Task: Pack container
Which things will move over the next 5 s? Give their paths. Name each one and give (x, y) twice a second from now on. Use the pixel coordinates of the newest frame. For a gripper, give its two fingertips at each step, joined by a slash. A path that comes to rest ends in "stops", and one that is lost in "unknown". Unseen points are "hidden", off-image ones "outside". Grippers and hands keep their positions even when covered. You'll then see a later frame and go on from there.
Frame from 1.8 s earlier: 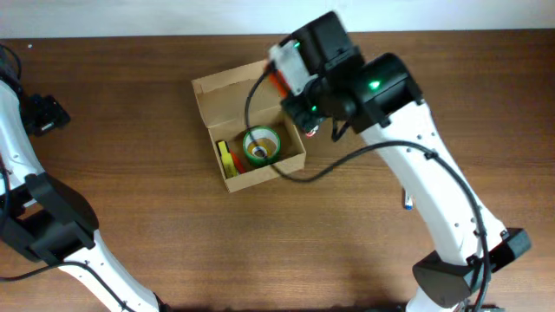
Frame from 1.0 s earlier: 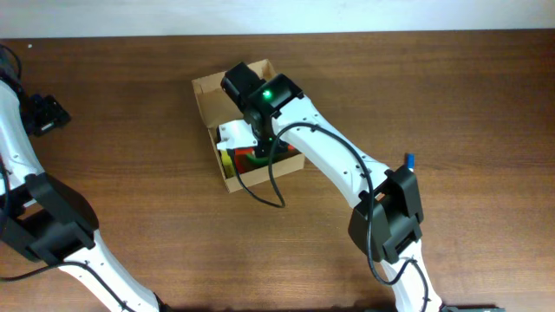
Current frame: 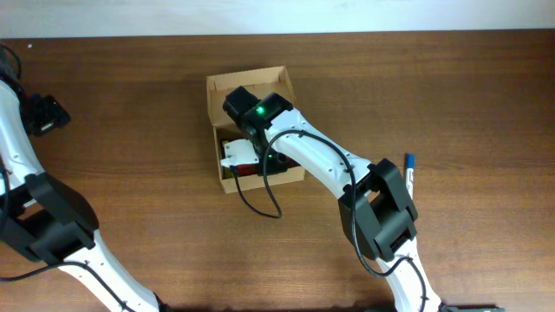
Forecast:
blue and white marker: (408, 181) (408, 181) (408, 181) (408, 181) (408, 181) (408, 181) (408, 181) (374, 168) (318, 146) (271, 135) (266, 155)
robot's right gripper: (270, 169)/(269, 158) (269, 173)/(267, 149) (265, 151)/(266, 132) (404, 45)/(404, 45) (431, 151)/(441, 152) (408, 178)/(430, 184) (403, 179)/(412, 182) (403, 177)/(404, 178) (379, 57)/(380, 57) (266, 134)/(266, 134) (266, 158)/(266, 158)

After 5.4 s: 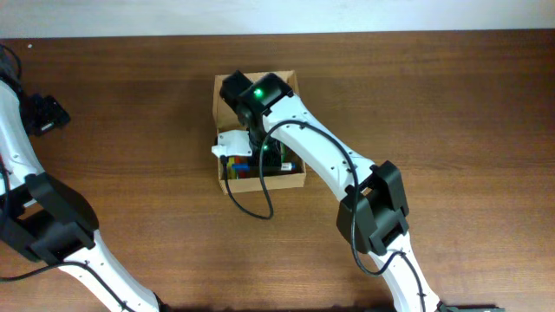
robot's left gripper: (18, 155)/(61, 130) (18, 155)/(61, 130) (18, 155)/(61, 130) (18, 155)/(61, 130) (18, 155)/(61, 130) (73, 113)/(80, 107) (176, 106)/(179, 104) (218, 102)/(219, 100) (221, 103)/(221, 103) (230, 106)/(230, 106) (233, 96)/(233, 96)
robot's right gripper: (261, 169)/(261, 169) (263, 183)/(262, 175) (263, 182)/(264, 169) (272, 147)/(273, 141) (334, 56)/(334, 56) (425, 63)/(425, 63) (364, 86)/(364, 86) (346, 95)/(346, 95) (326, 101)/(326, 101) (300, 106)/(300, 106) (295, 91)/(295, 91)

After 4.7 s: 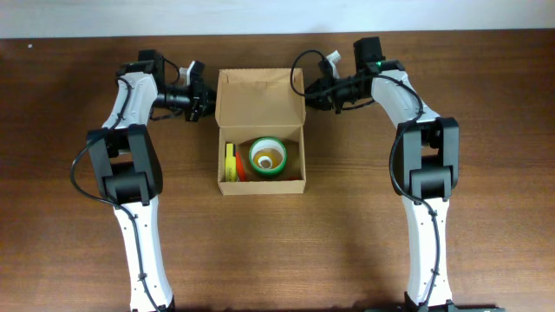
cardboard box: (261, 132) (261, 133) (260, 135) (260, 144) (260, 153) (261, 159) stops
robot's left gripper: (231, 101)/(231, 101) (232, 89)/(232, 89) (230, 81)/(230, 81) (239, 85)/(239, 85) (230, 98)/(230, 98) (227, 140)/(227, 140) (207, 127)/(207, 127) (208, 141)/(208, 141) (221, 165)/(221, 165) (226, 172)/(226, 172) (223, 163)/(223, 163)
robot's right gripper: (296, 99)/(296, 99) (295, 76)/(295, 76) (287, 86)/(287, 86) (294, 76)/(294, 76) (286, 104)/(286, 104) (273, 132)/(273, 132) (291, 154)/(291, 154) (305, 147)/(305, 147) (300, 161)/(300, 161) (295, 173)/(295, 173) (291, 144)/(291, 144)

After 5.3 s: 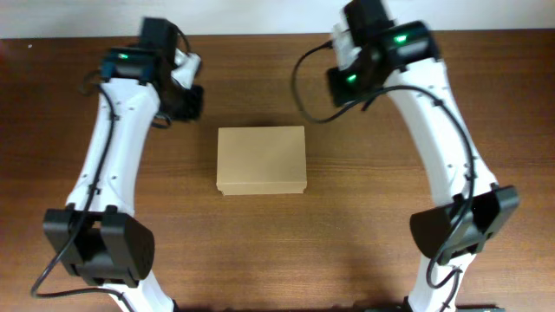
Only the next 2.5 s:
robot's left gripper: (184, 109)/(187, 110) (99, 90)/(116, 87) (83, 93)/(131, 85) stops
robot's right gripper: (345, 92)/(345, 92) (438, 80)/(447, 81) (419, 77)/(465, 84) stops

